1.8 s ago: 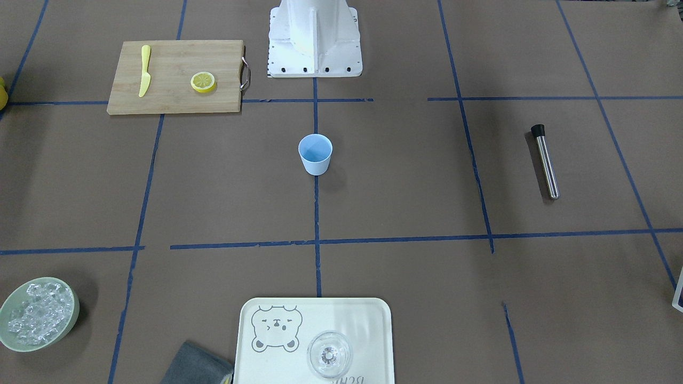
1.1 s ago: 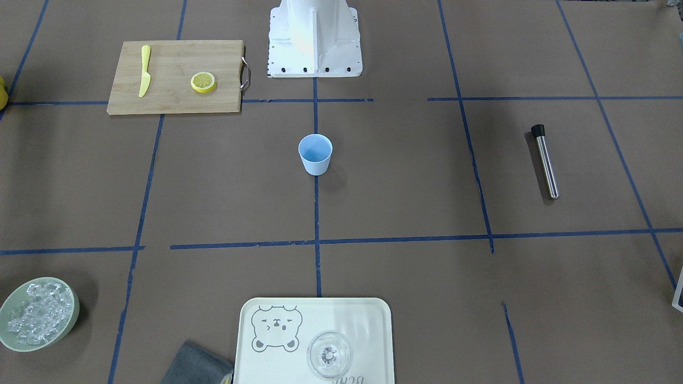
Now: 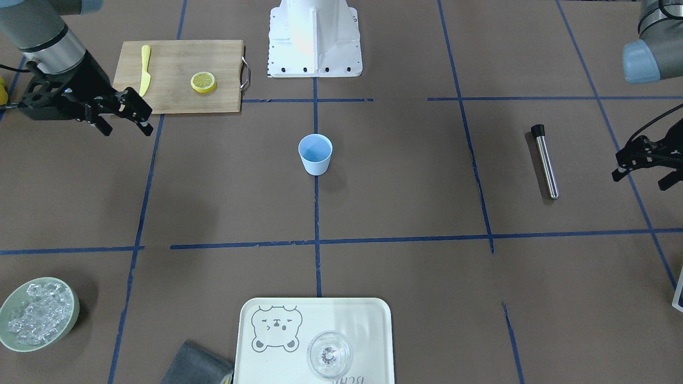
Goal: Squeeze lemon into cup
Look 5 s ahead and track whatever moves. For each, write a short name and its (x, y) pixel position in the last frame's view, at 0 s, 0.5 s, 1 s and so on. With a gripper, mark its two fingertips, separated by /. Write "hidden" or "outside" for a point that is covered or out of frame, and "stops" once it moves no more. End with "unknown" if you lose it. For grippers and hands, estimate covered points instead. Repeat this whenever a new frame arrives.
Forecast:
robot's left gripper: (660, 188)/(616, 179) (632, 187)/(591, 179) (626, 188)/(585, 179) (622, 188)/(581, 179) stops
robot's right gripper: (148, 134)/(111, 134) (201, 103)/(166, 104) (216, 87)/(183, 87) (216, 81)/(184, 82) (217, 81)/(185, 82) (217, 82)/(185, 83) (217, 82)/(185, 83) (222, 82)/(189, 82) (229, 84)/(196, 84) (226, 86)/(193, 86) (224, 87)/(191, 87)

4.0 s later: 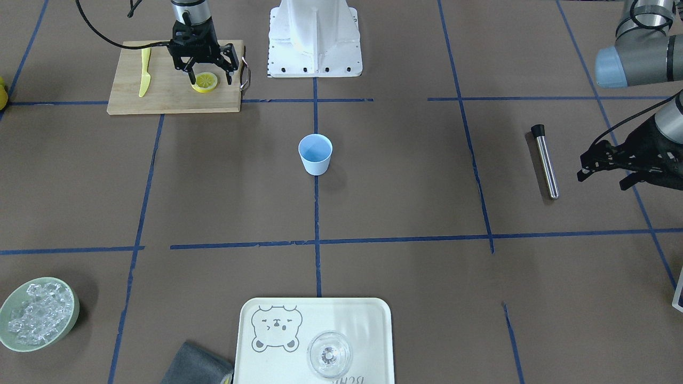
lemon slice: (203, 80) (203, 80) (203, 80) (202, 81) (201, 82) (202, 84) (205, 88) (209, 91) stops
lemon slice: (204, 84) (204, 84) (204, 84) (205, 84) (206, 84) (208, 84) (212, 83) (215, 82) (220, 81) stops
robot's right gripper: (229, 84)/(196, 84) (226, 86)/(193, 86) (224, 87)/(191, 87) (222, 88)/(189, 87) (222, 88)/(189, 87) (219, 90)/(194, 89) (217, 90)/(198, 90) (214, 91)/(201, 91) (208, 93)/(204, 93) (206, 91)/(203, 91) (208, 81)/(204, 81)

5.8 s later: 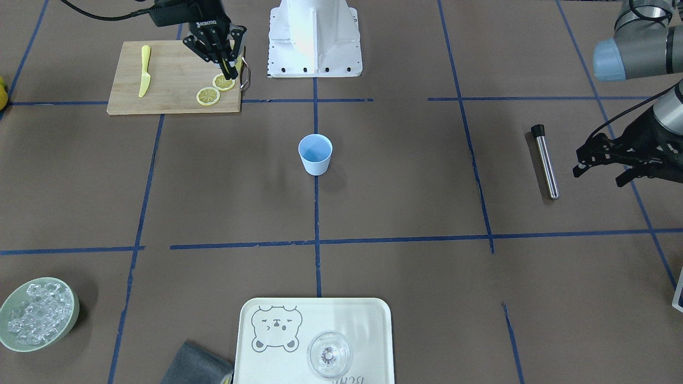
lemon slice: (229, 67) (260, 97) (291, 127) (315, 151) stops
robot's left gripper: (616, 184)/(575, 174) (616, 184)/(575, 174) (616, 184)/(575, 175) (616, 184)/(576, 175) (616, 184)/(575, 175) (616, 184)/(576, 175) (613, 185)/(572, 176) (595, 183)/(556, 177) (588, 177)/(552, 173) (572, 174)/(538, 170) (570, 173)/(536, 170)
robot's right gripper: (236, 80)/(232, 80) (274, 119)/(270, 119) (316, 158)/(312, 158) (318, 164)/(314, 163) (317, 161)/(313, 161) (328, 159)/(303, 157) (318, 148)/(278, 145) (230, 146)/(182, 145) (83, 152)/(24, 158) outside outside

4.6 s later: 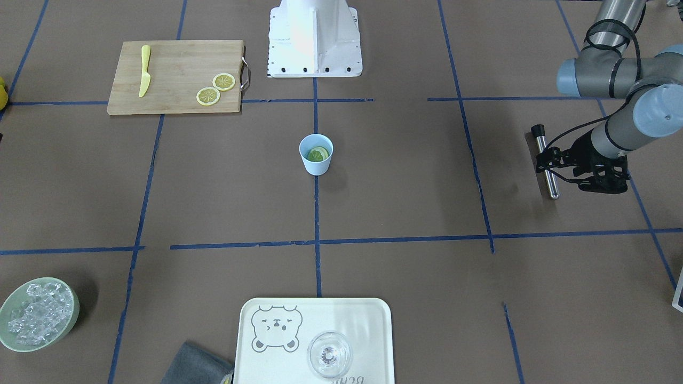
steel muddler with black tip: (545, 161) (545, 161) (545, 161) (546, 161) (547, 161) (551, 161) (566, 170) (557, 174) (491, 155) (427, 137) (378, 121)
robot's left gripper: (571, 173)/(537, 169) (570, 173)/(537, 170) (570, 174)/(537, 171) (560, 174)/(541, 173) (555, 174)/(543, 173) (556, 172)/(545, 170) (591, 187)/(577, 186) (568, 177)/(551, 176) (488, 155)/(472, 153) (437, 140)/(420, 134) (380, 115)/(363, 106)

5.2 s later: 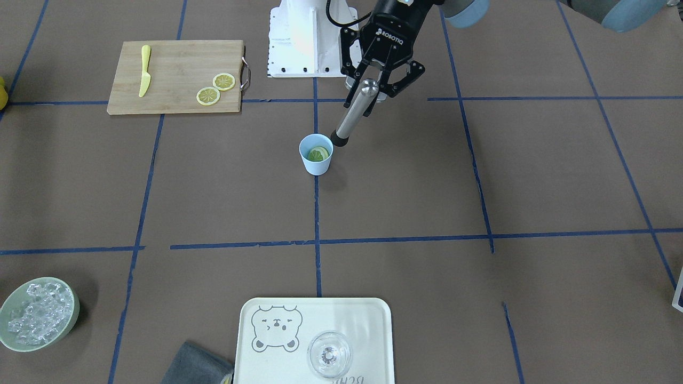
steel muddler with black tip: (354, 113) (339, 115) (323, 117) (316, 122) (317, 128) (319, 134) (317, 129) (313, 110) (321, 97) (361, 98) (403, 103)
robot's left gripper: (361, 113)/(344, 106) (331, 103)/(317, 97) (324, 109)/(311, 104) (320, 121)/(307, 116) (321, 128)/(309, 124) (322, 135)/(311, 131) (322, 136)/(310, 132) (316, 116)/(304, 111) (314, 76)/(300, 69) (362, 99)/(350, 90) (405, 101)/(394, 92)

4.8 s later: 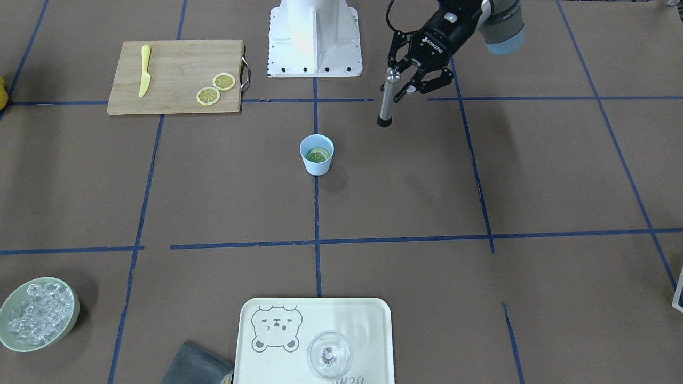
steel muddler with black tip: (387, 98) (434, 112) (465, 118) (494, 124) (519, 131) (516, 144) (512, 157) (509, 164) (506, 166) stops
robot's left gripper: (391, 100)/(380, 91) (436, 115)/(424, 108) (476, 117)/(464, 111) (509, 119)/(497, 116) (528, 144)/(517, 143) (525, 160)/(514, 160) (520, 173)/(509, 173) (516, 178)/(505, 178) (513, 178)/(502, 179) (526, 176)/(493, 176) (547, 176)/(509, 175)

